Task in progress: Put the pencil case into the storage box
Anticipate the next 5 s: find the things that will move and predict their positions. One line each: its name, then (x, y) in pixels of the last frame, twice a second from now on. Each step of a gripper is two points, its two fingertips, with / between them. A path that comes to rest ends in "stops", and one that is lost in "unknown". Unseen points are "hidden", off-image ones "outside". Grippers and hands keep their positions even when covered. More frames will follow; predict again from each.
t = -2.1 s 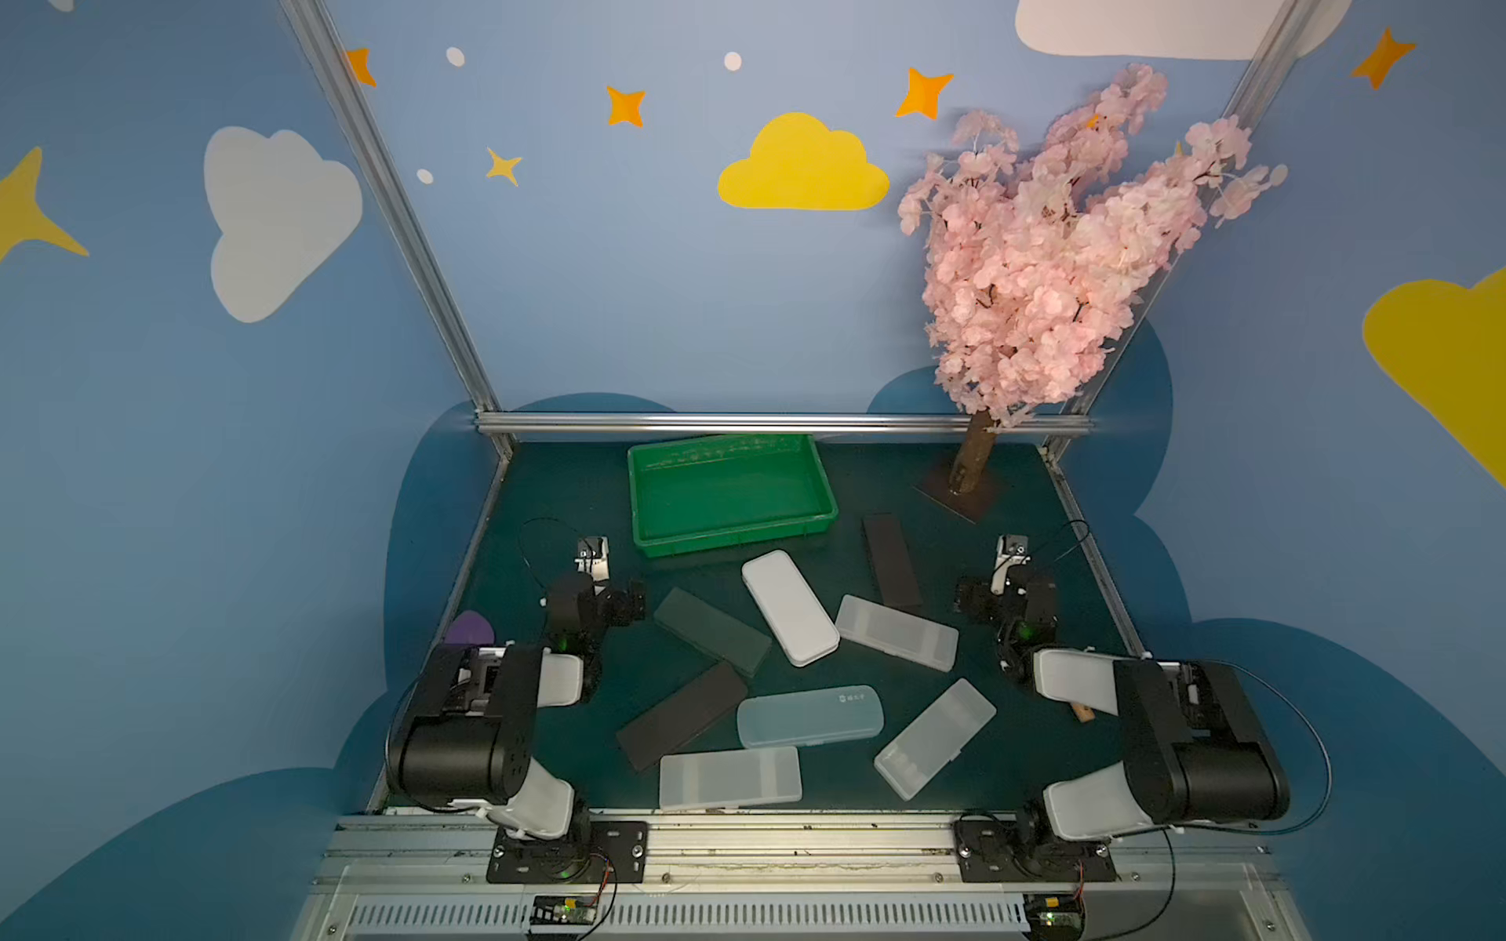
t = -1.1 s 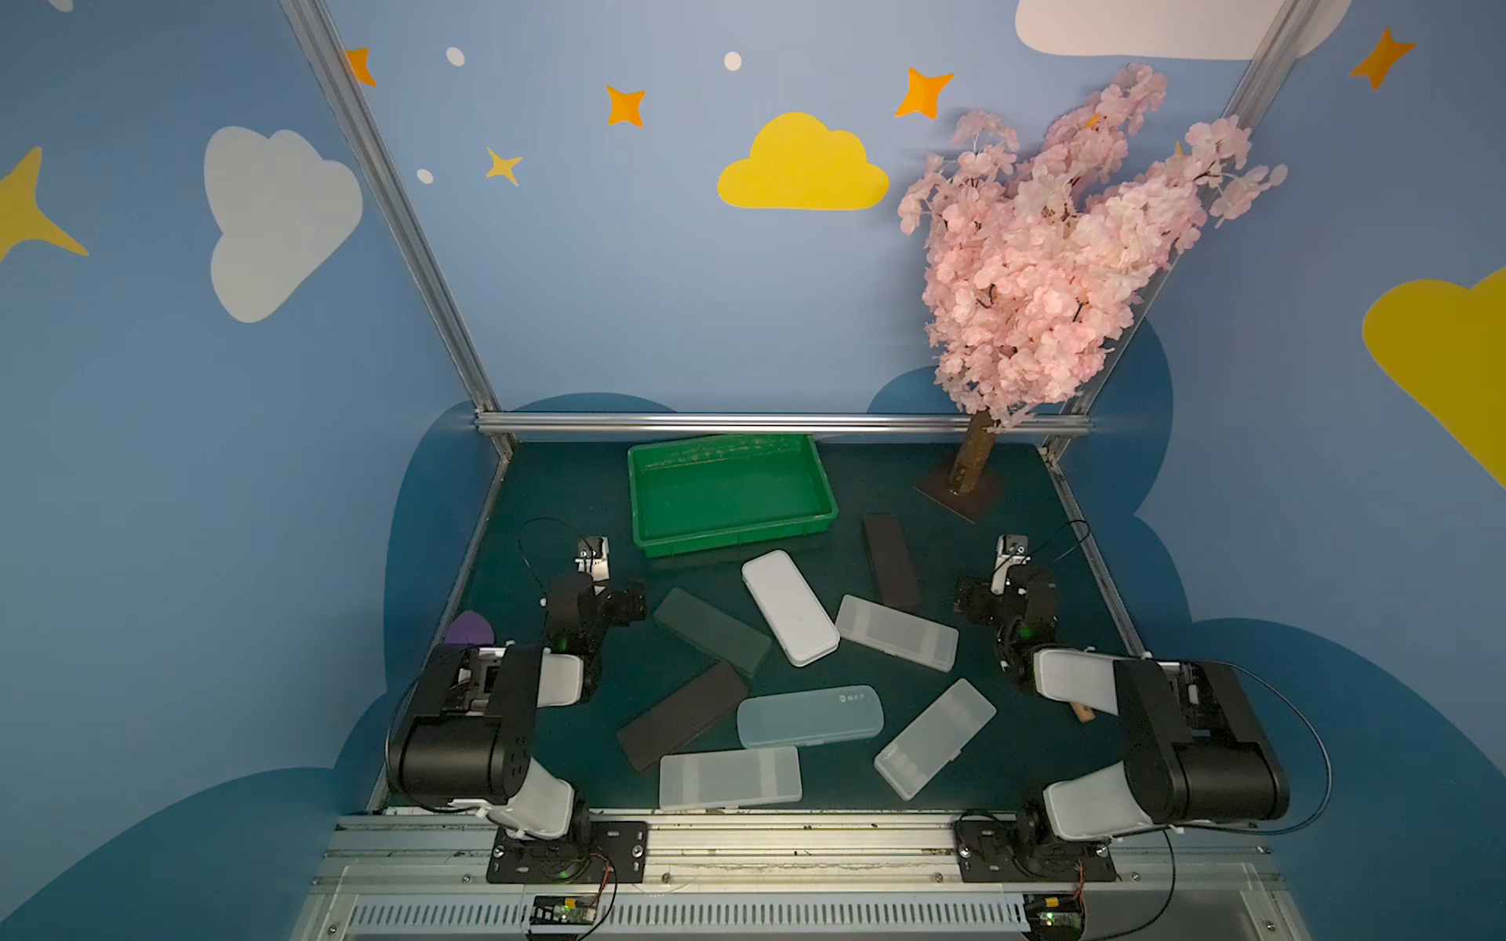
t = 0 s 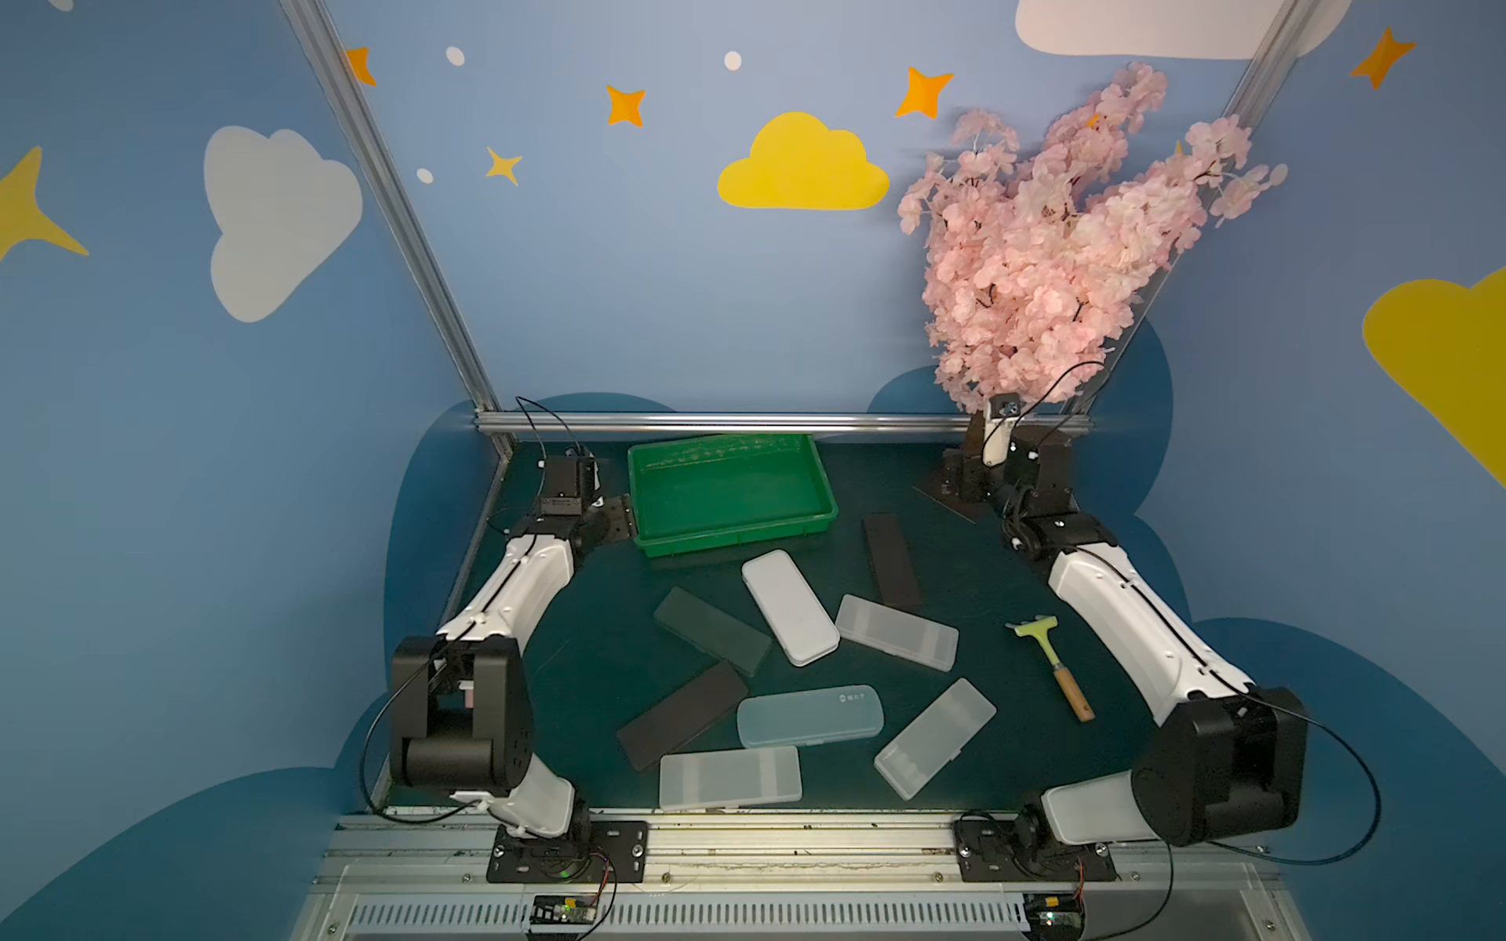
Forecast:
green storage box: (732, 494) (732, 494) (732, 494) (738, 496) (744, 508) (769, 525) stops
white pencil case: (791, 607) (791, 607) (791, 607) (791, 609) (793, 621) (807, 642) stops
robot's left gripper: (584, 520)/(625, 512) (619, 505)/(656, 494) (632, 509)/(663, 500) (637, 516)/(641, 515) (647, 522)/(652, 521) (667, 538)/(672, 538) (643, 539)/(674, 535) (611, 529)/(654, 516) (614, 595)/(658, 580) stops
robot's right gripper: (952, 453)/(1014, 449) (884, 508)/(936, 505) (869, 533)/(919, 532) (865, 540)/(914, 543) (861, 549)/(910, 554) (871, 566)/(923, 572) (885, 596)/(939, 605) (924, 652)/(984, 692) (919, 717)/(974, 766) (905, 722)/(957, 764) (905, 737)/(955, 782)

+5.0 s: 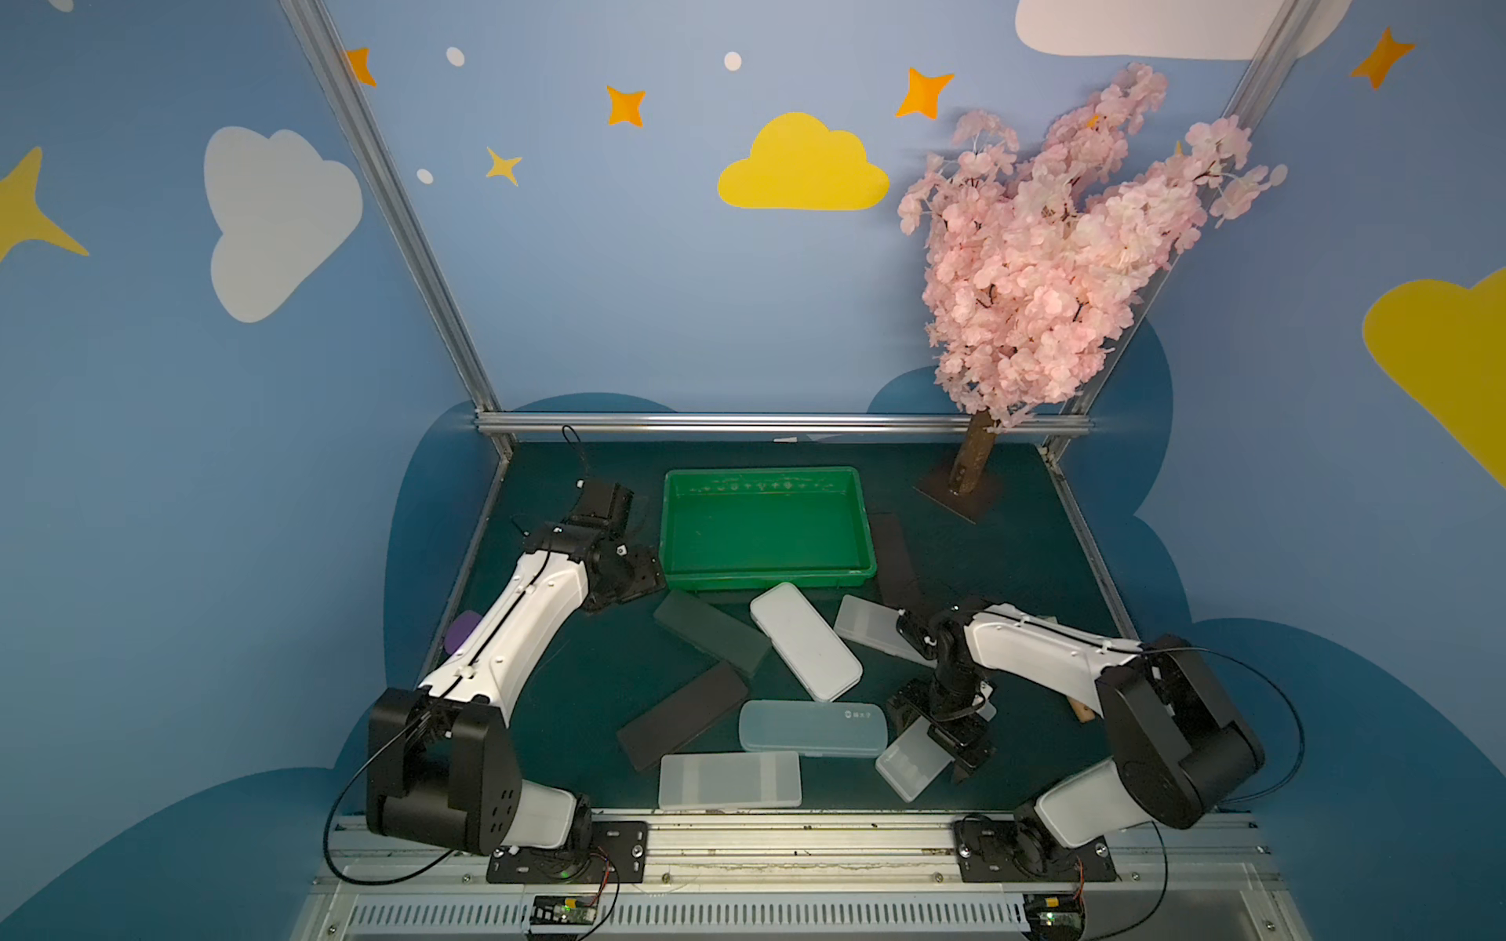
frosted clear pencil case: (934, 739) (937, 739) (944, 741) (909, 635) (858, 520) (838, 505) (837, 522) stops
robot's left gripper: (611, 595)/(655, 579) (613, 594)/(657, 582) (610, 594)/(655, 583) (608, 585)/(653, 574) (599, 591)/(645, 579) (588, 608)/(635, 594) (576, 618)/(624, 602) (574, 619)/(622, 603) (579, 645)/(628, 630) (669, 675)/(718, 683) (686, 671)/(731, 701)
robot's right gripper: (905, 737)/(955, 782) (907, 733)/(946, 772) (919, 734)/(957, 767) (899, 632)/(944, 651) (836, 532)/(877, 534) (818, 515)/(855, 515) (818, 530)/(854, 533) (810, 538)/(852, 544) (835, 514)/(890, 518) (887, 562)/(948, 562) (924, 593)/(989, 597)

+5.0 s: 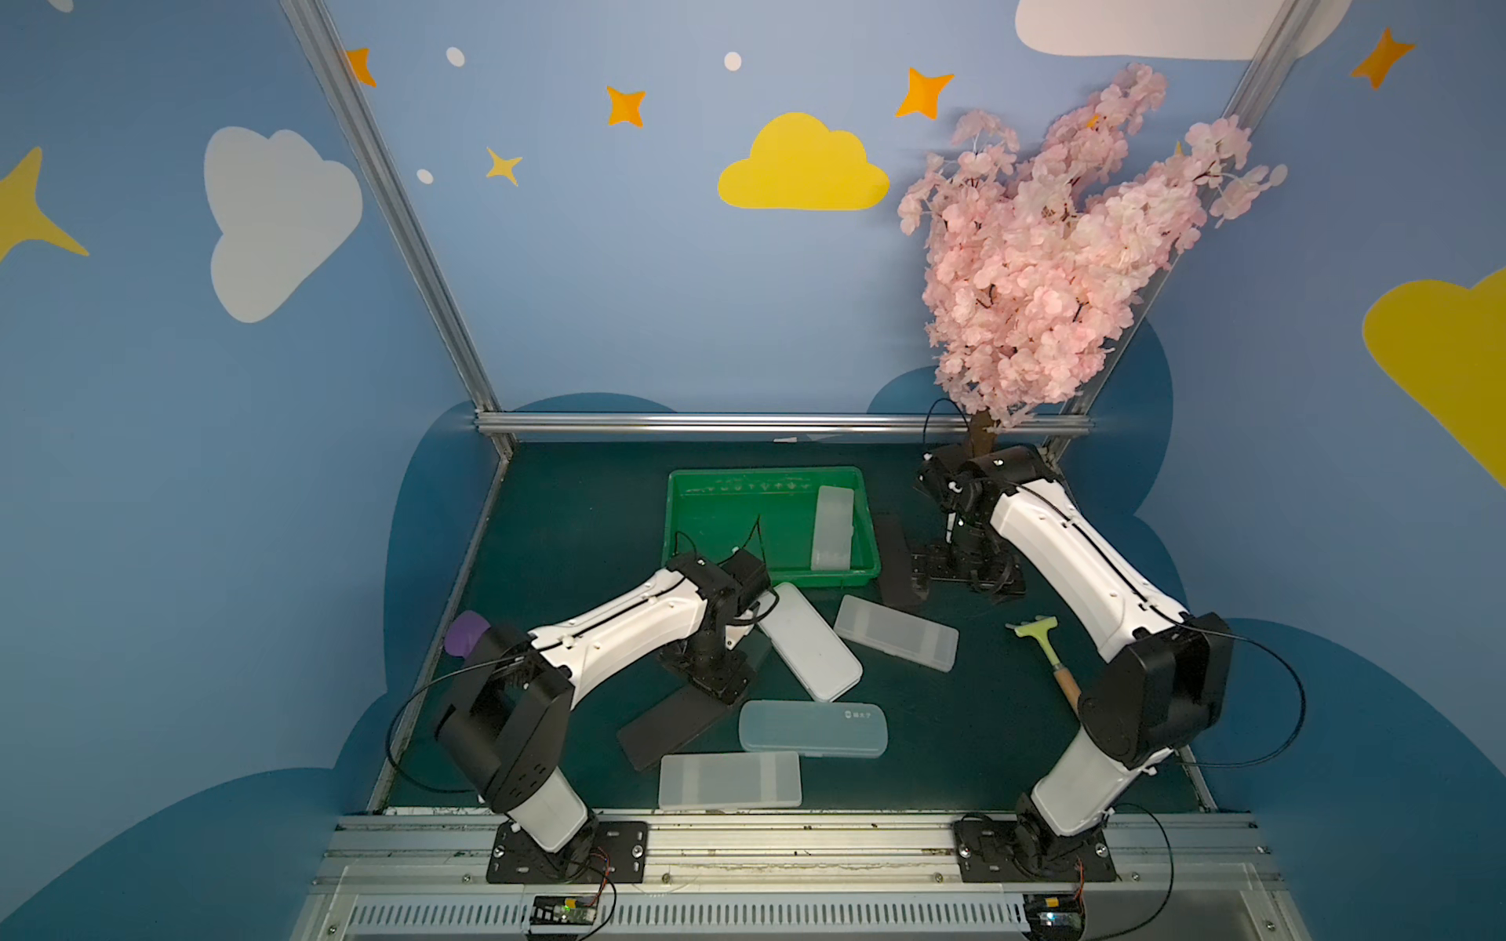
black pencil case: (682, 715) (682, 715) (681, 715) (672, 710) (669, 655) (702, 561) (742, 510) (744, 521) (746, 528) (753, 529) (793, 529)
robot's left gripper: (685, 671)/(730, 702) (685, 669)/(729, 708) (685, 682)/(724, 722) (683, 683)/(711, 712) (661, 641)/(695, 665) (694, 512)/(733, 520) (729, 471)/(765, 475) (731, 505)/(765, 508) (731, 529)/(769, 529) (735, 547)/(779, 545) (776, 547)/(820, 544)
robot's right gripper: (925, 594)/(990, 599) (927, 600)/(992, 605) (925, 601)/(990, 606) (925, 606)/(989, 611) (919, 606)/(983, 611) (906, 603)/(968, 609) (879, 599)/(938, 607) (888, 608)/(947, 617) (892, 618)/(952, 627) stops

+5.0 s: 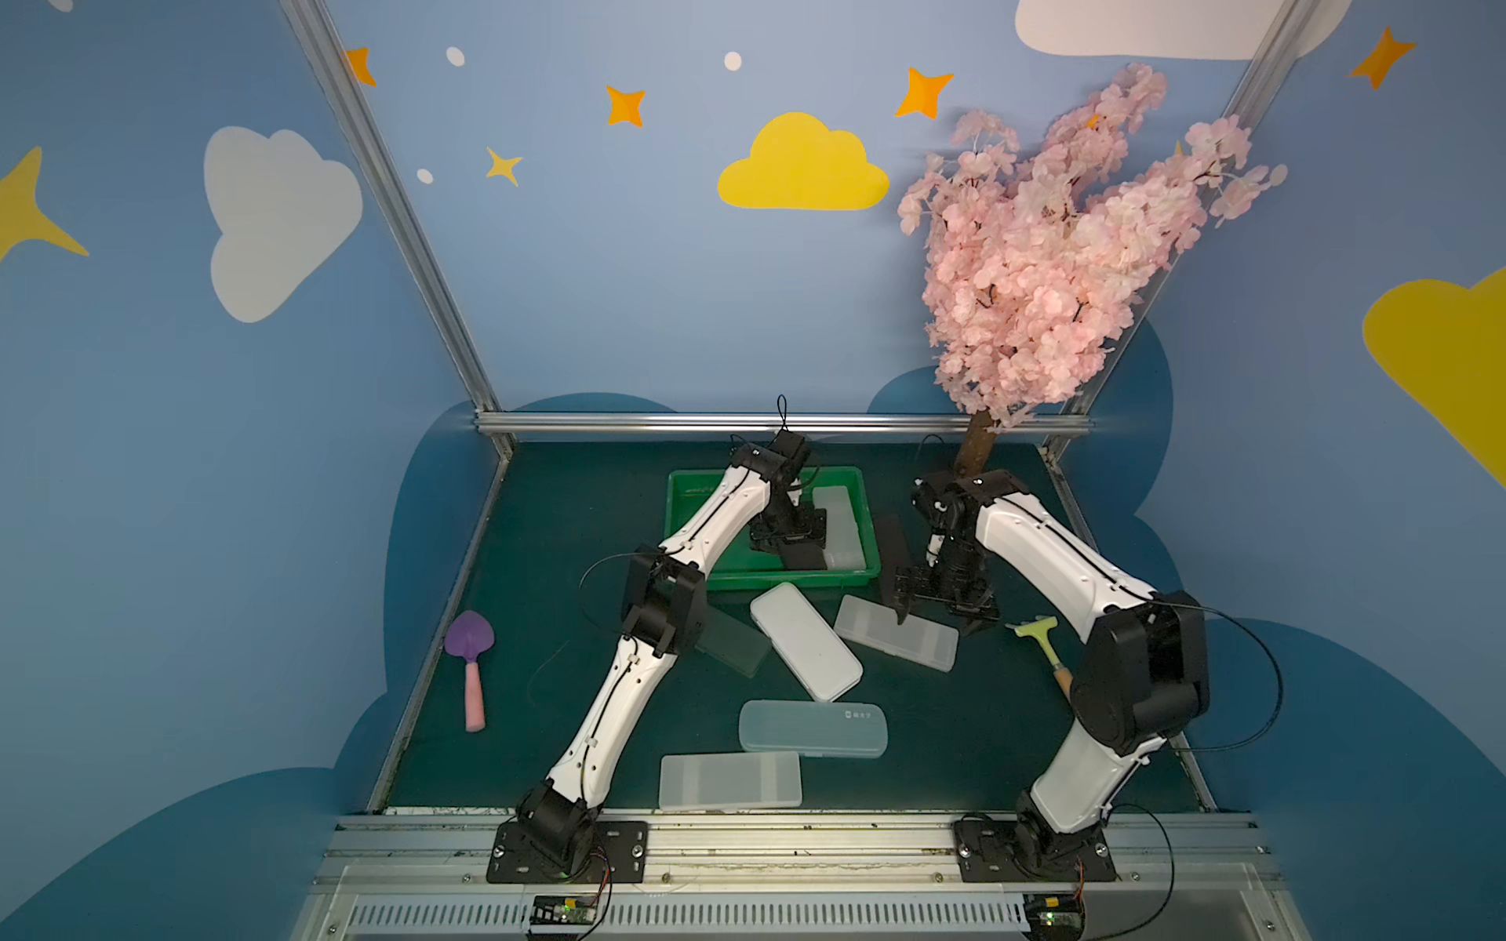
frosted clear pencil case: (897, 633) (897, 633) (897, 633) (897, 633) (895, 634) (899, 635) (858, 567) (795, 508) (745, 495) (742, 520) (744, 532)
robot's left gripper: (776, 547)/(820, 543) (751, 527)/(801, 528) (674, 538)/(734, 542) (638, 566)/(701, 567) (631, 569)/(694, 570) (631, 568)/(694, 569) (605, 575)/(668, 568) (565, 589)/(630, 573) (558, 603)/(623, 585) stops
robot's right gripper: (900, 621)/(961, 632) (903, 625)/(963, 631) (910, 645)/(957, 622) (900, 647)/(933, 611) (883, 661)/(914, 627) (883, 660)/(911, 636) (867, 594)/(903, 576) (756, 509)/(793, 503) (722, 504)/(757, 500) (723, 530)/(756, 528) (723, 545)/(766, 542)

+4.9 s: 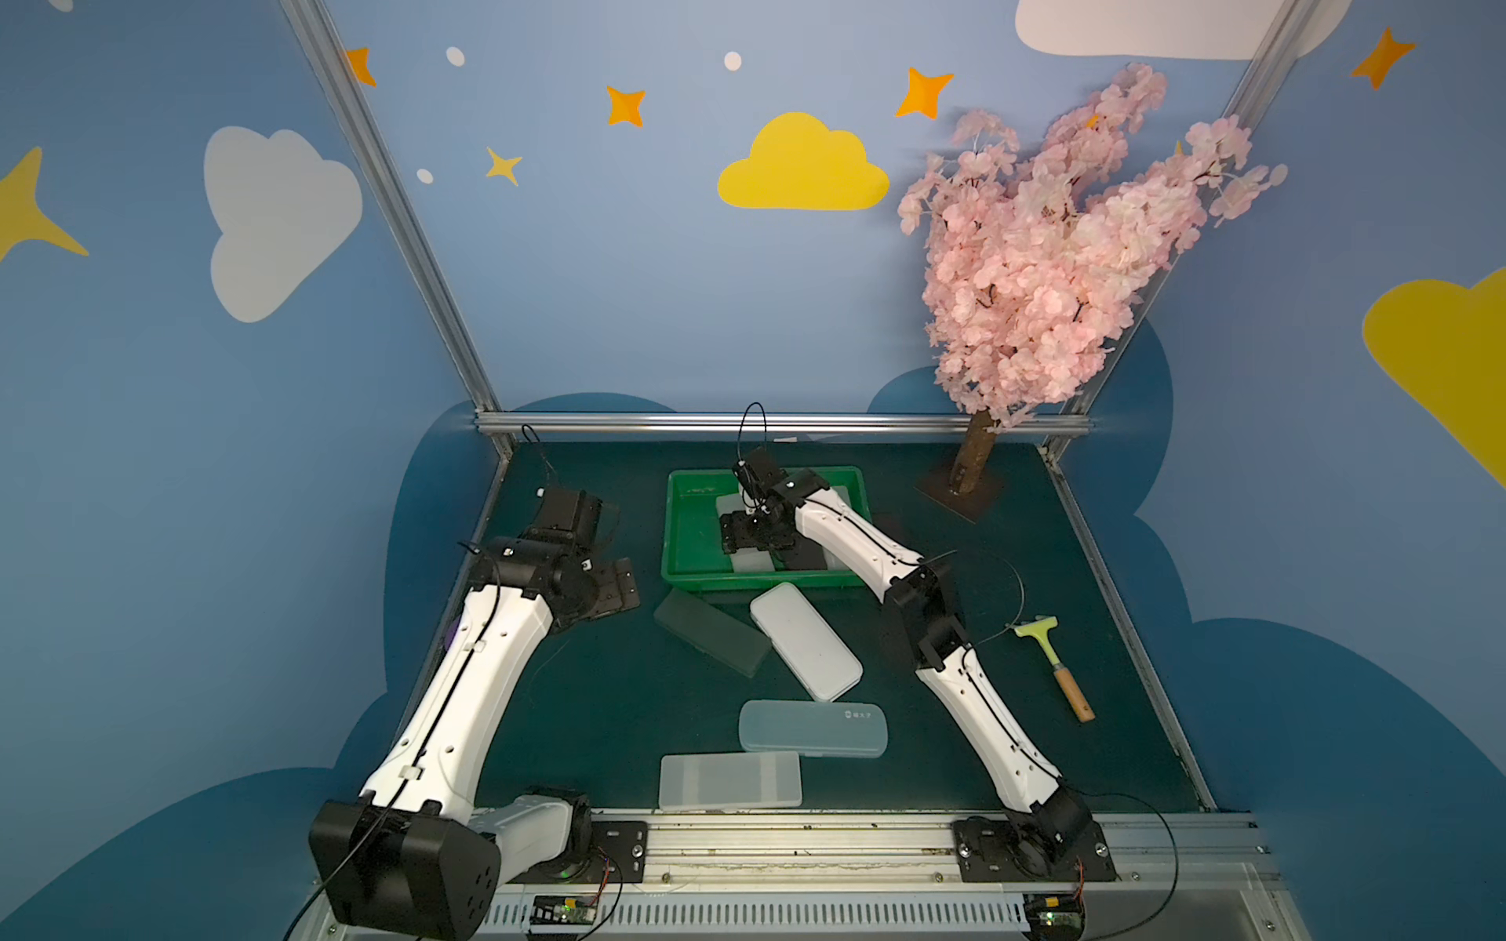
dark green translucent pencil case: (711, 630) (711, 630) (711, 630) (711, 630) (711, 630) (714, 630) (712, 634) (676, 640) (653, 605) (687, 515) (716, 506)
robot's left gripper: (558, 612)/(623, 593) (558, 612)/(623, 593) (597, 635)/(659, 625) (656, 656)/(714, 633) (684, 654)/(730, 619) (697, 652)/(738, 615) (695, 659)/(734, 624) (680, 669)/(710, 645) (606, 629)/(643, 603) (673, 517)/(711, 510) (696, 500)/(731, 500)
robot's right gripper: (725, 545)/(764, 542) (727, 539)/(774, 533) (750, 499)/(804, 488) (837, 549)/(892, 539) (882, 543)/(940, 540) (890, 541)/(948, 539) (891, 550)/(948, 547) (888, 559)/(943, 557) (883, 553)/(937, 552) (874, 558)/(926, 557) (870, 557)/(922, 557)

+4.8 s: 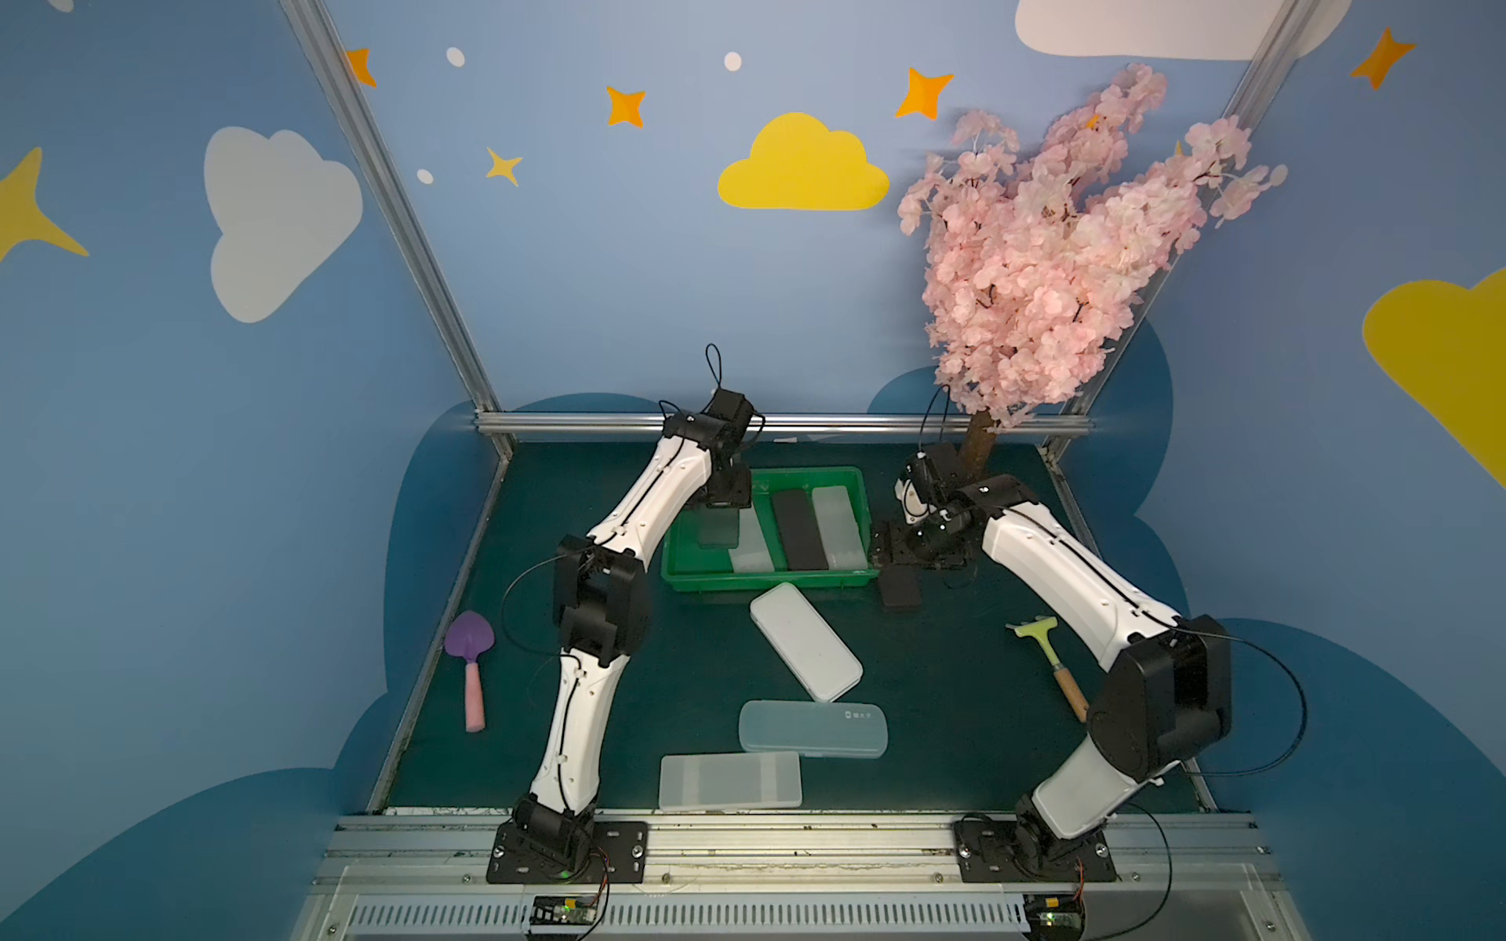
dark green translucent pencil case: (720, 496) (708, 524) stops
robot's left gripper: (699, 501)/(734, 500) (686, 530)/(720, 531) (682, 537)/(716, 536) (686, 543)/(719, 541) (699, 546)/(731, 546) (682, 545)/(720, 545) (690, 549)/(735, 547) (684, 525)/(735, 524) (653, 545)/(711, 544) (629, 610)/(691, 603) (658, 651)/(712, 636)
robot's right gripper: (870, 557)/(923, 557) (869, 556)/(921, 558) (869, 559)/(921, 561) (871, 566)/(923, 567) (872, 568)/(925, 570) (870, 574)/(924, 575) (871, 579)/(926, 580) (867, 590)/(923, 587) (848, 633)/(903, 618) (804, 661)/(849, 633) (794, 641)/(834, 617)

